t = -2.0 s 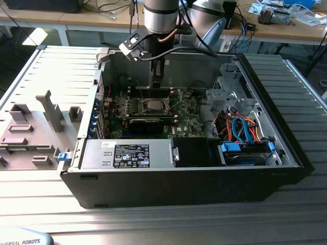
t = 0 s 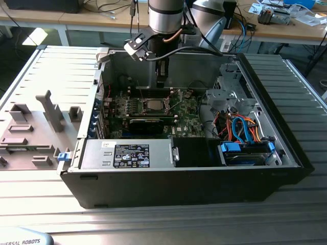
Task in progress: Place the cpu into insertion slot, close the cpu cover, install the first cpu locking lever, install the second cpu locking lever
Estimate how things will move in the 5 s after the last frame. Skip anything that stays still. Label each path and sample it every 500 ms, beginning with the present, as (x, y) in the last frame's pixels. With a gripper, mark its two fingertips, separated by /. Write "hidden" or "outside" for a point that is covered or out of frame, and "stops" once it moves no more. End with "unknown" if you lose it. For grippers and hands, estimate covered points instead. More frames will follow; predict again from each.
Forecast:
gripper: (160, 88)/(160, 87) (162, 88)/(162, 87) (164, 88)/(164, 87) (166, 88)/(166, 87) (167, 88)/(167, 87) (167, 88)/(167, 87) (168, 88)/(168, 88) stops

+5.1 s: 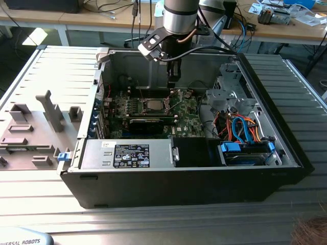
gripper: (171, 88)/(171, 88) (171, 88)/(171, 88) (172, 88)/(172, 88) (173, 88)/(173, 88) (173, 88)/(173, 87) (174, 87)/(174, 87) (175, 87)/(175, 87) (176, 87)/(176, 87) stops

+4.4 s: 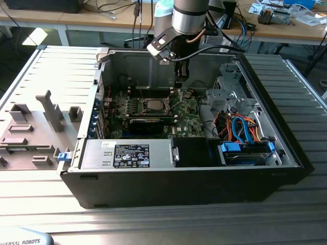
gripper: (177, 87)/(177, 87) (178, 87)/(178, 87) (179, 87)/(179, 87) (180, 87)/(180, 87) (180, 87)/(180, 87) (182, 87)/(182, 87) (183, 87)/(183, 87) stops

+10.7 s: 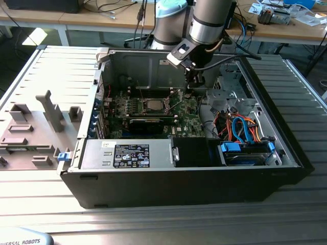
metal CPU socket cover: (174, 100) (174, 100) (174, 100) (174, 100) (173, 99) (172, 99) (171, 98) (170, 98) (169, 97) stops
gripper: (188, 93)/(188, 92) (188, 95)/(188, 94) (187, 95)/(187, 95) (187, 95)/(187, 95) (185, 95)/(185, 95) (182, 95)/(182, 95) (180, 95)/(180, 95) (178, 95)/(178, 95) (176, 95)/(176, 95) (174, 95)/(174, 95) (173, 95)/(173, 95)

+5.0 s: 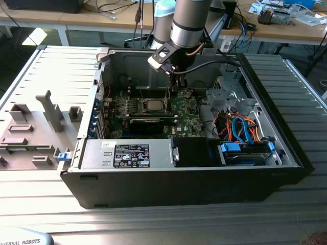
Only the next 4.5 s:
metal CPU socket cover: (167, 97) (160, 101) (155, 105) stops
gripper: (173, 95)/(173, 95) (170, 95)/(170, 95) (169, 95)/(169, 95) (168, 96)/(168, 96) (166, 96)/(166, 96) (165, 97)/(165, 97) (163, 97)/(163, 97) (161, 98)/(161, 98) stops

